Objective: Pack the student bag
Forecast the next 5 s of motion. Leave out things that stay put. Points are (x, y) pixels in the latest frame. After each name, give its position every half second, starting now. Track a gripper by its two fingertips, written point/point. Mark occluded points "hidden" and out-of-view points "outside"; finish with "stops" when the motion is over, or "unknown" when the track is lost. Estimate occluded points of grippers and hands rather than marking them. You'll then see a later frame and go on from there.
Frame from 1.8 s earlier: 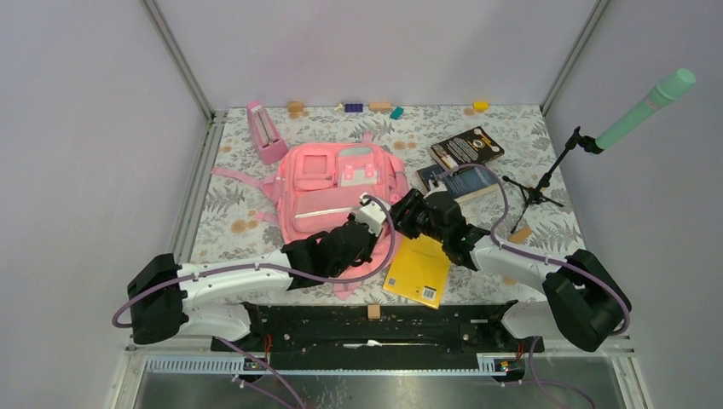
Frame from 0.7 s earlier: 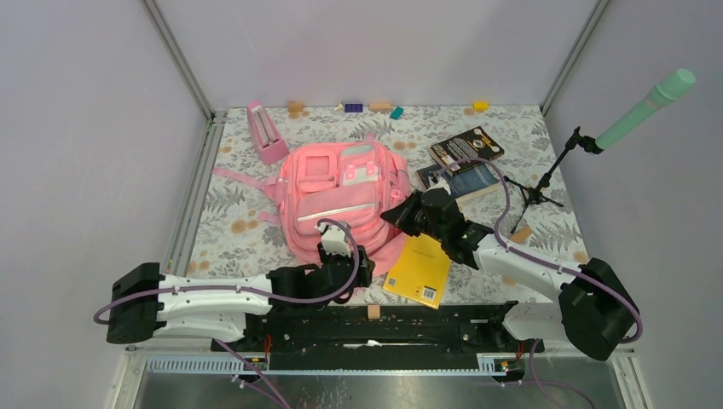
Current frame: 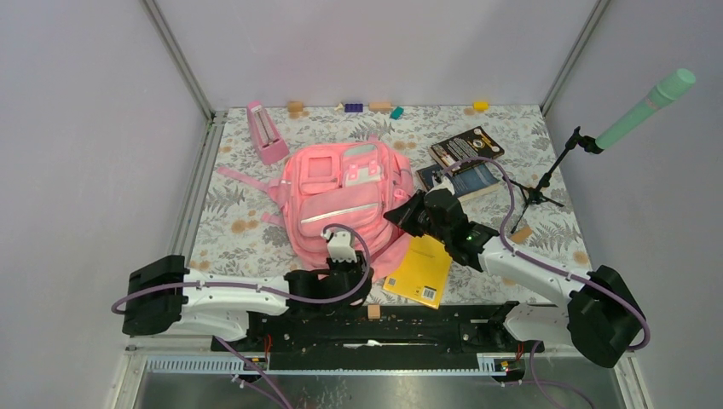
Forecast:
pink backpack: (345, 207) (349, 207) (355, 207) (362, 205) (365, 202) (364, 197) (364, 197) (364, 200) (364, 205) (362, 209) (361, 211)
robot's left gripper: (362, 269)/(372, 269) (363, 269)/(366, 269) (356, 269)/(358, 270) (333, 260)/(335, 260) (312, 245)/(315, 244) (299, 229)/(301, 228) (297, 219)/(300, 218) (296, 196)/(299, 195) (299, 194)/(301, 194) (292, 178)/(313, 171) (329, 182)/(358, 194)
robot's right gripper: (386, 215)/(386, 215) (389, 215)/(389, 215) (401, 207)/(401, 207) (410, 202)/(410, 202) (408, 200)/(408, 200) (401, 197)/(401, 197) (399, 197)/(399, 197) (397, 202)/(397, 202) stops

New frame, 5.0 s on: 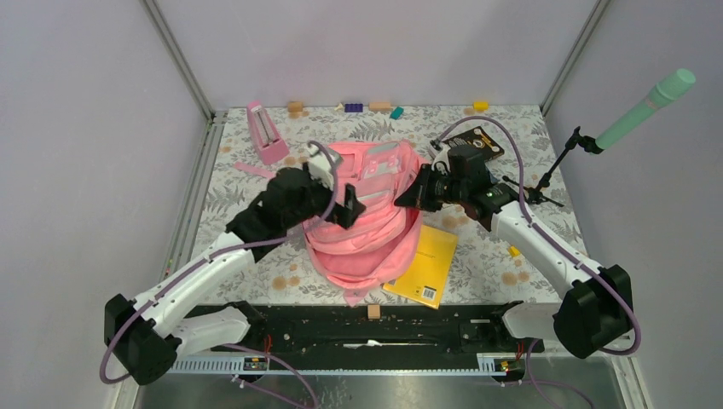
pink backpack: (361, 211) (363, 211) (365, 212) (362, 212) (348, 213) (340, 218) stops
mint green microphone: (646, 108) (646, 108) (646, 108) (646, 108) (646, 108) (650, 101) (657, 87) (657, 80) (656, 79) (656, 79) (656, 89)
black tripod stand: (544, 183) (544, 183) (544, 183) (544, 183) (544, 183) (546, 178) (549, 168) stops
robot's left gripper: (337, 190)/(365, 206) (352, 219)/(375, 248) (355, 220)/(382, 243) (352, 211)/(355, 214) (323, 197)/(327, 199) stops
robot's right gripper: (396, 203)/(396, 203) (399, 200)/(399, 200) (401, 200)/(401, 200) (397, 197)/(408, 199) (441, 168)/(465, 180) (468, 156)/(485, 175) (488, 143)/(501, 163) (487, 142)/(498, 162) (485, 145)/(493, 165) (482, 147)/(490, 169) (481, 147)/(484, 159)

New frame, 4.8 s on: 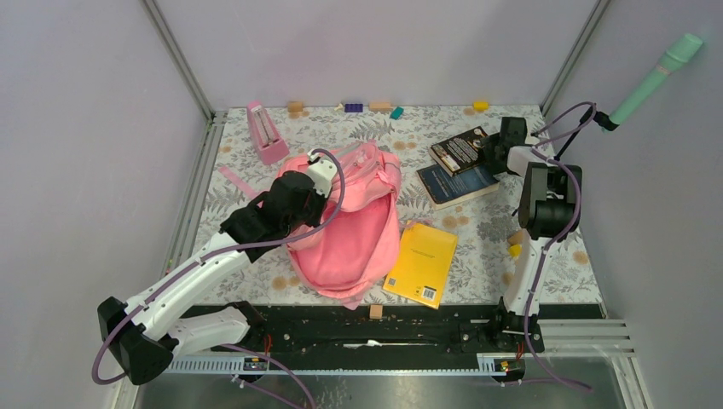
black book: (465, 150) (464, 145) (463, 139) (449, 150) (432, 179) (405, 238) (375, 281) (353, 245) (354, 226) (356, 202) (354, 198)
mint green microphone: (656, 79) (656, 105) (655, 132) (661, 177) hidden (578, 339) (598, 384) (594, 370) (592, 366) stops
black tripod stand: (549, 163) (547, 168) (546, 173) (547, 191) (542, 214) (547, 220) stops
robot's right gripper: (482, 146)/(488, 165) (478, 147)/(479, 151) (481, 131)/(483, 135) (462, 136)/(465, 139) (450, 160)/(453, 162) (419, 214)/(421, 215) (383, 257)/(384, 256) (365, 224)/(368, 225) (368, 208)/(370, 211) (369, 185)/(371, 188) (364, 182)/(366, 185)

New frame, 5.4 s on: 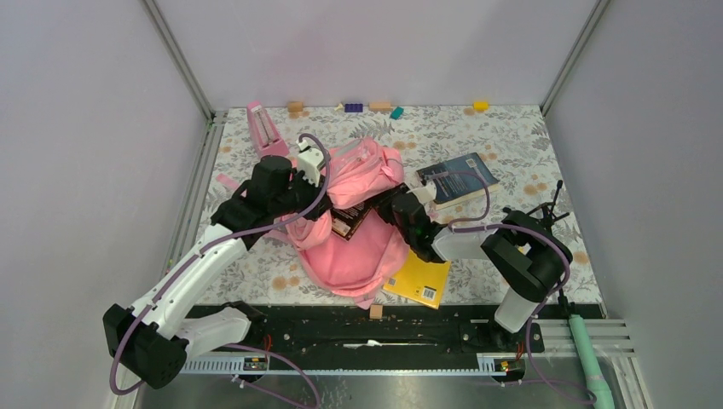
dark blue book: (458, 181) (458, 181) (456, 180) (455, 178) (454, 177) (453, 176) (451, 175) (450, 173) stops
robot's right gripper: (371, 193)/(374, 196) (372, 191)/(383, 198) (391, 199)/(409, 204) (443, 192)/(467, 206) (441, 194)/(456, 213) (442, 185)/(451, 204) (446, 194)/(446, 194) (457, 182)/(457, 182) (462, 183)/(473, 200) (460, 175)/(469, 187) (462, 180)/(462, 180)

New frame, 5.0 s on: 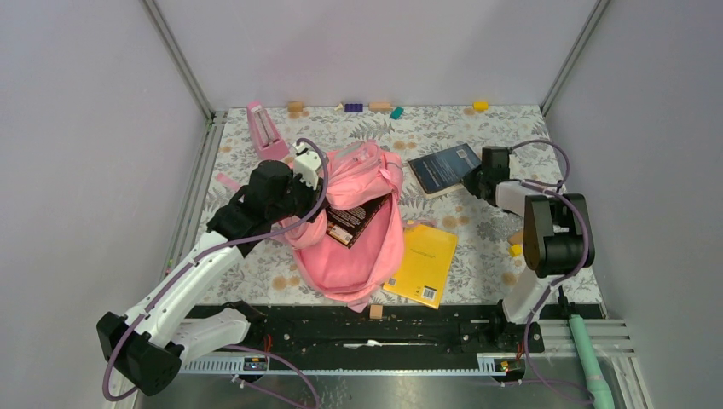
dark blue book: (446, 169) (455, 195) (465, 207) (465, 206) (465, 205) (466, 204) (468, 203) (468, 202) (466, 201) (454, 194) (441, 186)
robot's left gripper: (325, 197)/(328, 200) (324, 197)/(328, 200) (321, 195)/(332, 202) (384, 176)/(406, 206) (432, 191)/(450, 220) (440, 191)/(450, 205) (445, 199)/(445, 200) (446, 203)/(446, 203) (445, 207)/(446, 209) (427, 180)/(450, 202) (381, 179)/(404, 190)
robot's right gripper: (463, 180)/(463, 180) (471, 200)/(471, 200) (478, 209)/(478, 209) (476, 206)/(476, 206) (475, 200)/(475, 200) (474, 199)/(474, 199) (469, 187)/(478, 201) (464, 189)/(475, 207) (460, 188)/(468, 201) (463, 185)/(463, 185) (449, 179)/(449, 179)

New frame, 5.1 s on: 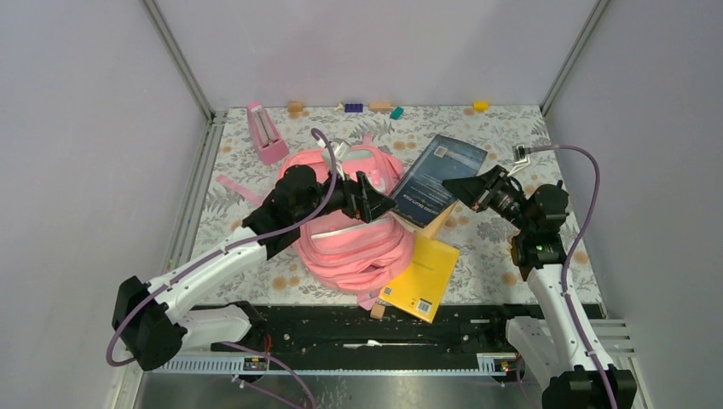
dark blue book: (437, 184) (412, 197) (389, 206) (387, 220) (385, 239) (383, 257) (384, 258) (394, 234) (448, 217) (465, 224) (471, 228)
robot's left gripper: (376, 193)/(398, 202) (362, 227)/(380, 229) (367, 235)/(370, 235) (353, 241)/(355, 242) (339, 256)/(341, 259) (342, 273)/(343, 277) (343, 271)/(344, 275) (338, 231)/(356, 255) (357, 235)/(380, 261) (376, 233)/(398, 260) (382, 229)/(396, 245)
robot's right gripper: (444, 181)/(444, 181) (412, 200)/(412, 200) (396, 203)/(396, 203) (404, 201)/(416, 196) (412, 202)/(424, 185) (393, 227)/(396, 203) (390, 240)/(387, 228) (405, 214)/(407, 211) (458, 207)/(462, 207) (478, 212)/(482, 213) (478, 218)/(482, 219)

